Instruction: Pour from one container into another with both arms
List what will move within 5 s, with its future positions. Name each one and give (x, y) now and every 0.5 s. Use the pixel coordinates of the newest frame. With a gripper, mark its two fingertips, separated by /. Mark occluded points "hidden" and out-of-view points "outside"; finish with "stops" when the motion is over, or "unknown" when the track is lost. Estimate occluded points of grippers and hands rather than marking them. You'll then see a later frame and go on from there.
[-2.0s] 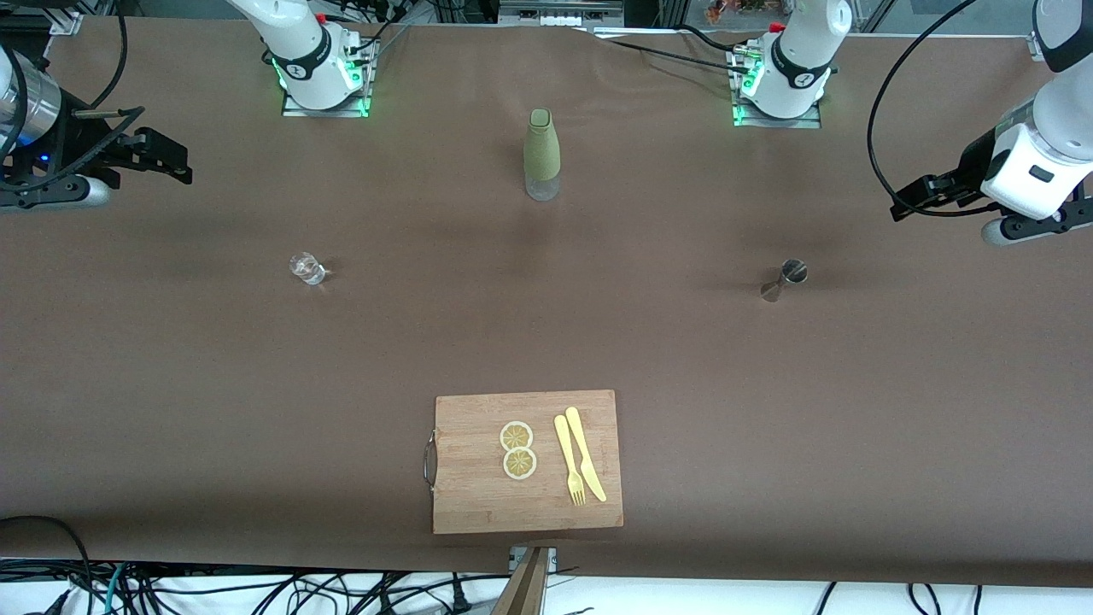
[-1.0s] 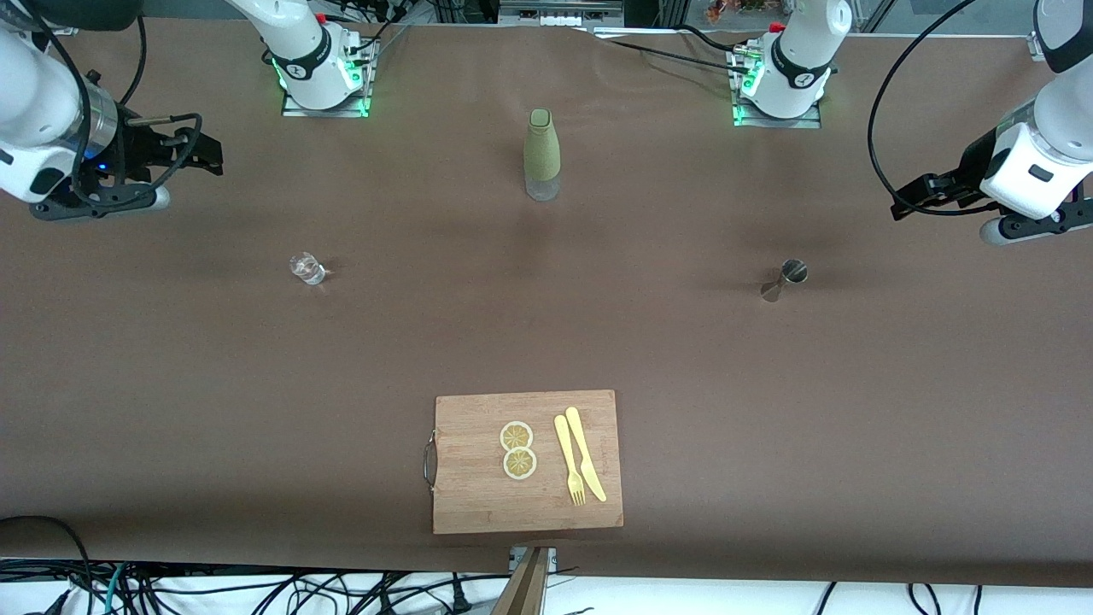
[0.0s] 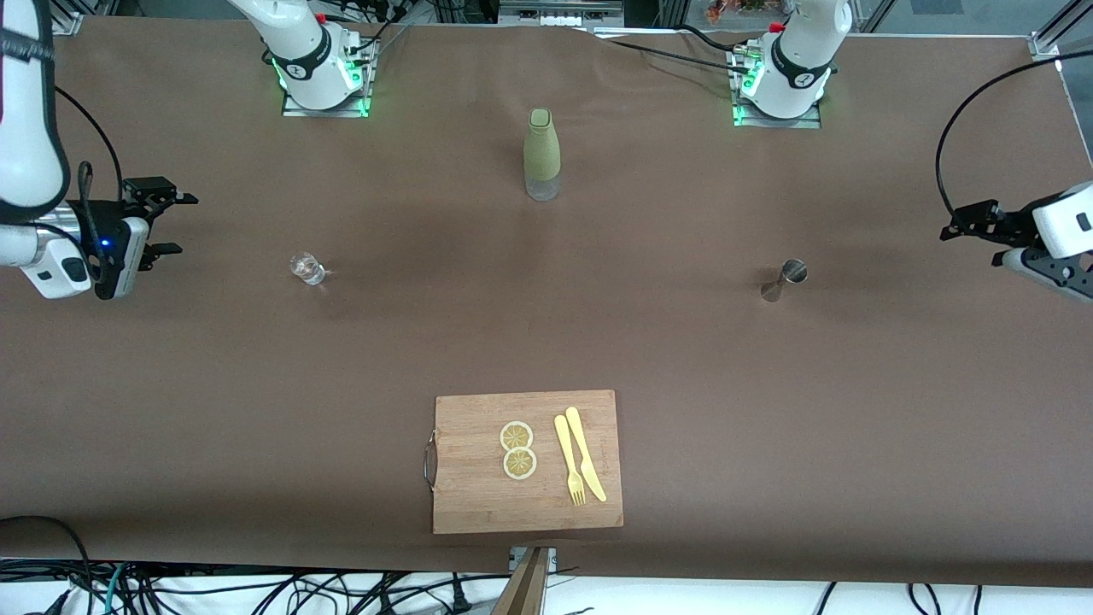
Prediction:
small clear glass cup: (307, 268) (307, 268) (307, 268) (307, 268) (306, 268) (305, 268) (302, 267) (304, 268) (313, 272) (325, 290) (332, 312)
robot's left gripper: (943, 235)/(991, 259) (911, 259)/(937, 294) (881, 274)/(892, 319) (848, 275)/(853, 319) (813, 267)/(812, 308) (789, 271)/(788, 307) (778, 273)/(777, 298) (773, 273)/(772, 294) (776, 268)/(774, 290) stops
robot's right gripper: (179, 247)/(193, 201) (246, 281)/(238, 235) (270, 296)/(263, 253) (293, 294)/(285, 254) (316, 292)/(308, 253) (326, 282)/(317, 249) (329, 267)/(326, 257) (330, 265)/(328, 258) (344, 272)/(343, 265) (358, 290)/(356, 282) (368, 312)/(367, 304)

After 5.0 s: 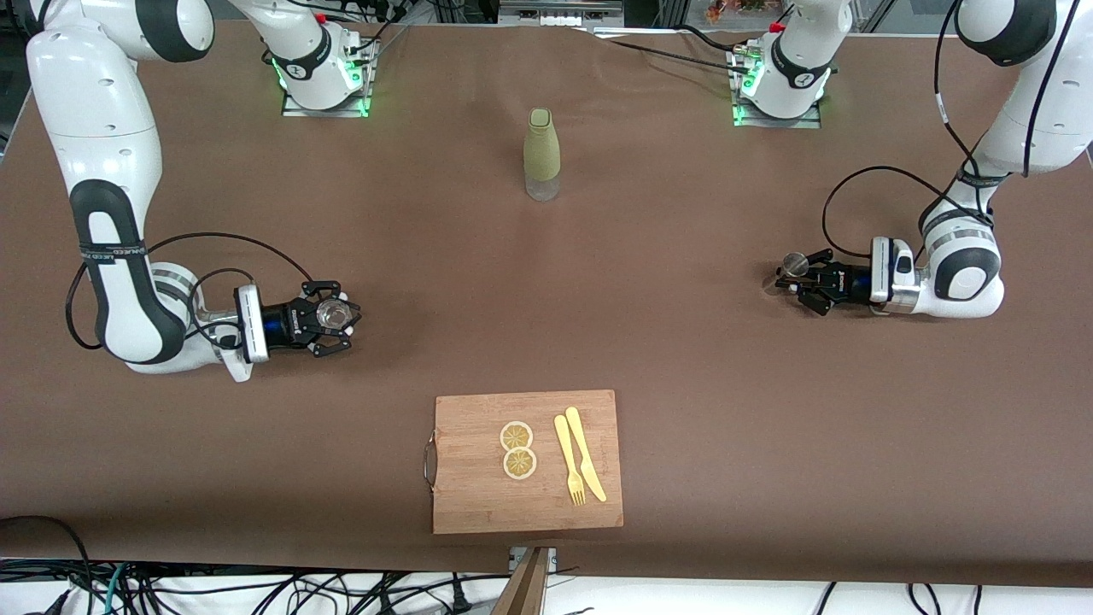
small clear glass cup: (333, 314) (339, 325) (368, 335) (395, 335) (423, 335) (433, 334) (430, 333) (430, 333) (430, 333) (432, 328) (441, 320)
metal jigger: (786, 275) (786, 275) (792, 272) (758, 289) (725, 307) (674, 318) (621, 320) (581, 318) (557, 321) (527, 325) (513, 321)
robot's left gripper: (776, 274)/(776, 283) (778, 273)/(777, 283) (784, 270)/(783, 280) (777, 280)/(776, 290) (730, 302)/(730, 313) (670, 319)/(671, 330) (605, 316)/(607, 327) (572, 317)/(575, 328) (549, 323)/(554, 334) (518, 328)/(524, 338) (504, 321)/(509, 331)
robot's right gripper: (369, 314)/(367, 306) (370, 325)/(368, 317) (406, 333)/(405, 324) (467, 337)/(467, 328) (471, 337)/(471, 327) (465, 338)/(465, 328) (465, 336)/(465, 326) (465, 336)/(465, 326) (464, 336)/(464, 326) (465, 332)/(465, 322) (472, 323)/(471, 314)

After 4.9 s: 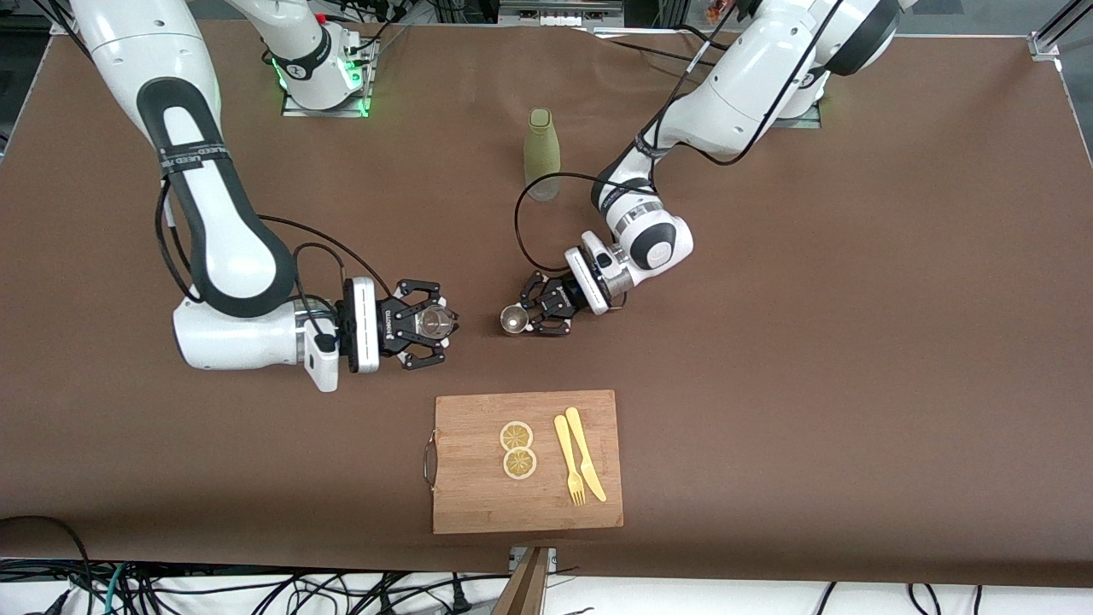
small clear glass cup: (435, 321) (459, 315) (470, 318) (476, 320) (482, 321) (487, 321) (490, 321) (490, 321) (488, 321) (472, 318) (410, 314)
metal jigger: (514, 319) (511, 325) (511, 325) (511, 325) (510, 326) (508, 325) (506, 325) (505, 325) (503, 324) (508, 325) (539, 334)
robot's left gripper: (507, 322)/(512, 331) (504, 327)/(510, 336) (505, 327)/(510, 337) (507, 329)/(512, 338) (508, 330)/(513, 340) (506, 329)/(512, 339) (504, 326)/(510, 336) (504, 326)/(509, 335) (504, 325)/(509, 335) (501, 324)/(506, 333) (529, 341)/(535, 351)
robot's right gripper: (466, 325)/(466, 316) (483, 318)/(482, 310) (492, 323)/(491, 314) (497, 327)/(496, 318) (503, 330)/(503, 322) (504, 331)/(504, 323) (507, 330)/(506, 321) (505, 330)/(504, 322) (503, 331)/(503, 322) (503, 326)/(503, 317) (432, 314)/(431, 305)

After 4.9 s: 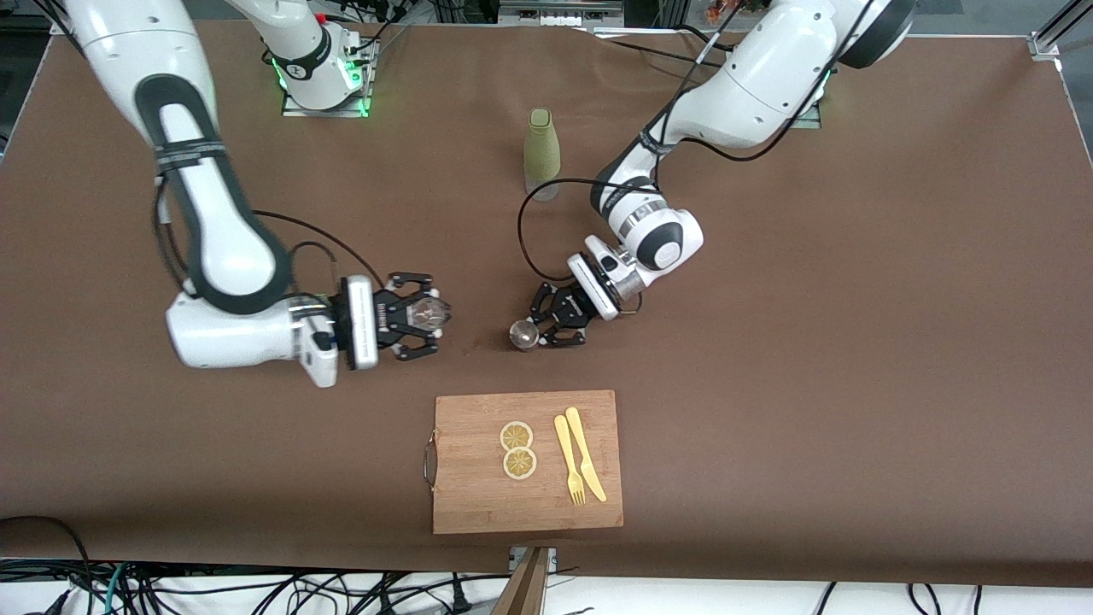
small clear glass cup: (429, 314) (344, 311) (259, 307) (253, 302) (262, 301) stops
metal jigger: (524, 335) (591, 332) (658, 330) (729, 306) (776, 272) (796, 256) (808, 260) stops
robot's left gripper: (520, 337)/(527, 347) (565, 335)/(572, 345) (646, 333)/(654, 342) (722, 311)/(727, 321) (771, 271)/(774, 281) (785, 251)/(787, 261) (802, 261)/(804, 270) (803, 264)/(805, 274) (814, 261)/(820, 282) (844, 259)/(852, 299) (916, 270)/(927, 311)
robot's right gripper: (456, 315)/(455, 306) (353, 318)/(352, 309) (293, 310)/(292, 303) (285, 305)/(285, 298) (295, 304)/(295, 295) (269, 321)/(270, 284) (196, 312)/(197, 268) (164, 309)/(166, 256) (163, 296)/(174, 241) (122, 243)/(160, 202) (101, 186)/(167, 181)

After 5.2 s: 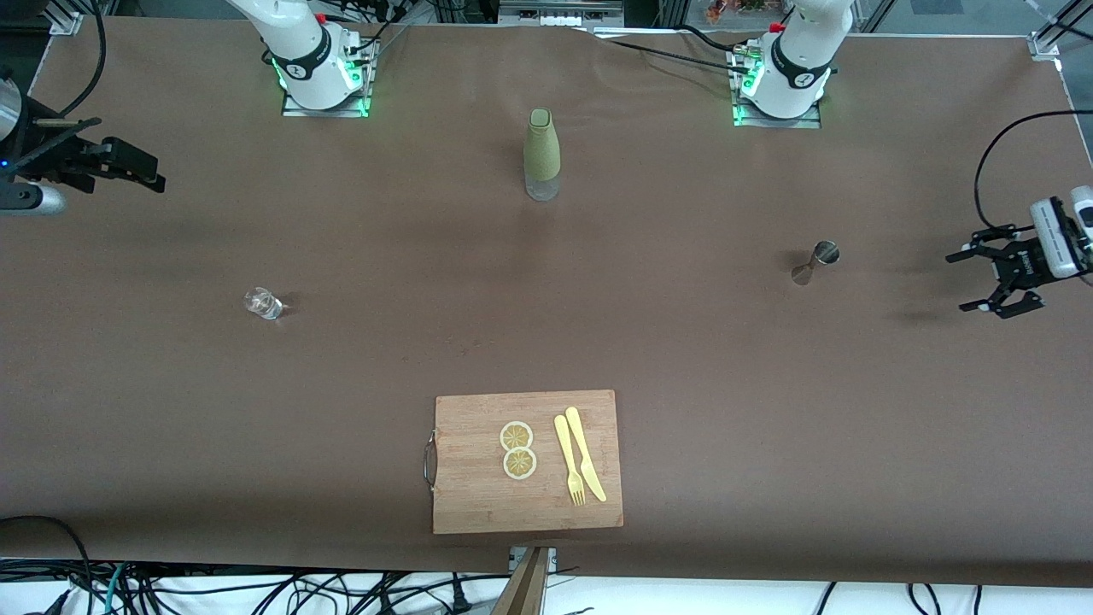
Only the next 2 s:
robot's left gripper: (946, 264)/(959, 309) (973, 242)/(996, 294) (947, 218)/(994, 263) (904, 201)/(966, 217) (937, 201)/(1008, 213)
robot's right gripper: (94, 186)/(159, 186) (108, 209)/(172, 207) (123, 214)/(188, 210) stops

